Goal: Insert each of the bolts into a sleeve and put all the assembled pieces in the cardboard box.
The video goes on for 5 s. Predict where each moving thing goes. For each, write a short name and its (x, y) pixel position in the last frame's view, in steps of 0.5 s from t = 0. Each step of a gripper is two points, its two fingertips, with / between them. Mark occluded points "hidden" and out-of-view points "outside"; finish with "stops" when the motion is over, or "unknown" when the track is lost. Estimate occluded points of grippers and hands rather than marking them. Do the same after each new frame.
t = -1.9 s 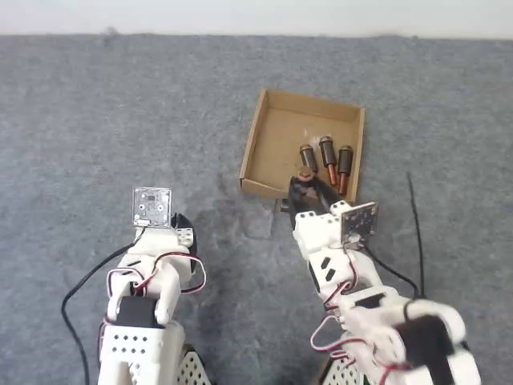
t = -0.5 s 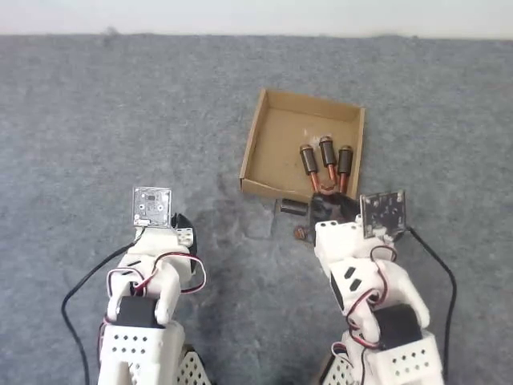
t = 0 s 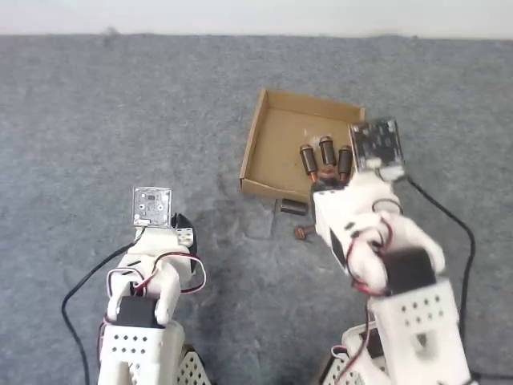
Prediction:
bolt with black sleeve: (327, 180) (336, 171) (340, 165) (337, 158) (335, 158) (333, 159) (332, 160) hidden hidden (332, 158) (332, 158)
bolt with black sleeve: (329, 159) (329, 159) (329, 159) (326, 159) (321, 160) (315, 160) stops
right gripper: (317, 184)/(337, 181) (326, 170)/(346, 168) (331, 159)/(350, 158) (328, 152)/(348, 151) (326, 152)/(347, 152) (323, 153)/(346, 153) (321, 162)/(344, 160) (316, 183)/(337, 175) (306, 202)/(323, 189) (295, 220)/(309, 202) (293, 224)/(303, 202)

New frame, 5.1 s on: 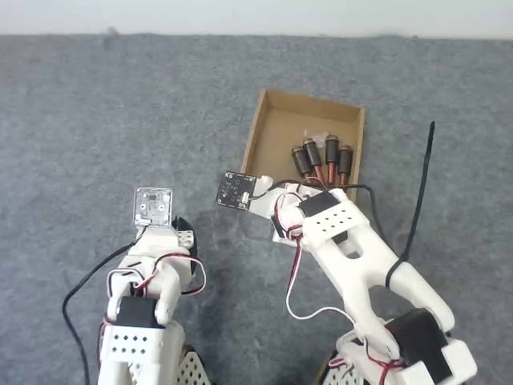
cardboard box: (304, 146) (304, 146) (307, 138) (309, 134) stops
bolt with black sleeve: (332, 158) (332, 158) (334, 151) (335, 148) stops
bolt with black sleeve: (303, 168) (303, 168) (305, 157) (305, 153) (305, 150) (305, 148) (305, 148) (305, 148) (305, 148) (305, 148) hidden
bolt with black sleeve: (314, 160) (314, 160) (317, 151) (317, 147) stops
bolt with black sleeve: (345, 168) (345, 168) (345, 162) (345, 160) (345, 159) (345, 158) (345, 158) (345, 158) (345, 158) (345, 158) hidden
right gripper: (293, 224)/(302, 201) (293, 221)/(300, 198) (293, 217)/(300, 192) (293, 214)/(301, 188) (292, 203)/(306, 182) (292, 198)/(308, 178) (292, 203)/(307, 183) (291, 213)/(306, 193) (292, 218)/(305, 198) (293, 215)/(305, 197) (299, 209)/(311, 194)

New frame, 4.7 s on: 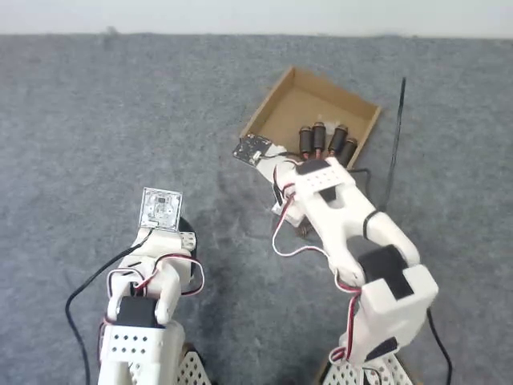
left gripper: (173, 218)/(180, 217) (173, 218)/(180, 217) (173, 218)/(180, 217) (173, 218)/(180, 217) (185, 218)/(192, 219) (208, 217)/(214, 218) (232, 215)/(238, 216) (266, 210)/(276, 216) (286, 210)/(302, 228) (295, 211)/(315, 236) (295, 213)/(313, 238)
right gripper: (293, 213)/(305, 197) (302, 206)/(314, 193) (311, 200)/(324, 188) (340, 206)/(356, 198) (396, 219)/(413, 221) (412, 222)/(429, 225) (416, 221)/(433, 225) stops

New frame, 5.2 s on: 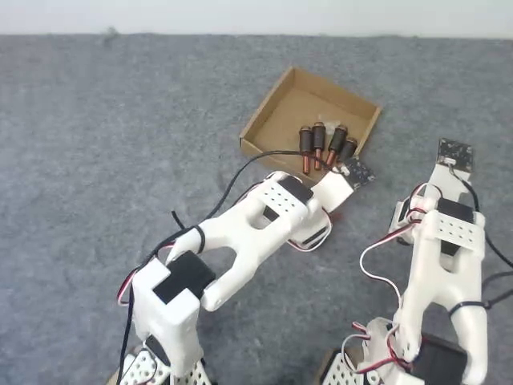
copper-coloured bolt: (317, 225) hidden hidden hidden hidden (260, 244) (258, 244) (258, 244) (258, 244) (258, 244) (257, 239)
left gripper: (294, 213)/(312, 239) (283, 217)/(295, 252) (276, 217)/(286, 249) (282, 214)/(298, 241) (276, 215)/(287, 241) (252, 221)/(252, 246) (244, 217)/(247, 242) (249, 205)/(263, 227) (239, 224)/(262, 233) (231, 238)/(258, 241) (232, 234)/(258, 234)

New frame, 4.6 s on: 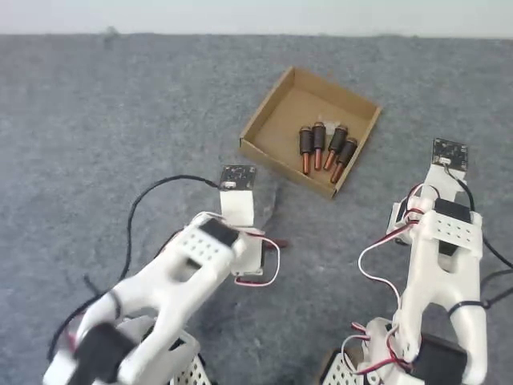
black sleeve: hidden hidden hidden hidden hidden hidden hidden hidden (368, 135) (359, 117) (341, 93)
copper-coloured bolt: (258, 244) (257, 237) (256, 231) (256, 225) (260, 221) (244, 212) (214, 200) (184, 187) (178, 184) stops
left gripper: (230, 241)/(257, 242) (233, 233)/(259, 232) (235, 225)/(260, 222) (239, 218)/(262, 213) (249, 216)/(266, 210) (235, 208)/(249, 202) (205, 195)/(218, 190) (176, 182)/(187, 177) (170, 179)/(181, 175) stops
right gripper: (414, 222)/(430, 226) (414, 222)/(430, 226) (414, 222)/(430, 226) (414, 222)/(430, 226) (414, 222)/(430, 226) (405, 219)/(422, 222) (391, 214)/(408, 216) (376, 209)/(393, 209) (364, 159)/(381, 159) (350, 117)/(368, 117) (332, 94)/(350, 92)

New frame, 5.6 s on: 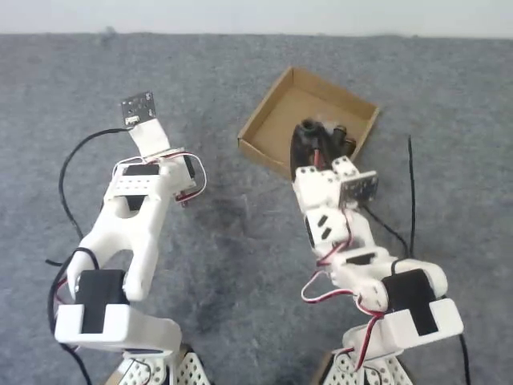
black sleeve: (309, 130) (304, 170) (277, 191) (257, 209) (257, 217) stops
copper-coloured bolt: (178, 184) (178, 184) (178, 184) (178, 183) (180, 177) hidden (196, 140) (220, 147) (230, 149) (231, 165) (239, 173)
left gripper: (170, 179)/(181, 175) (170, 179)/(181, 175) (170, 179)/(181, 175) (170, 178)/(182, 174) (173, 172)/(184, 168) (179, 151)/(189, 148) (189, 142)/(199, 140) (215, 147)/(225, 146) (225, 150)/(235, 150) (226, 165)/(237, 166) (234, 173)/(246, 175)
right gripper: (299, 130)/(317, 127) (295, 170)/(313, 165) (268, 192)/(285, 185) (249, 211)/(265, 202) (249, 219)/(266, 211) stops

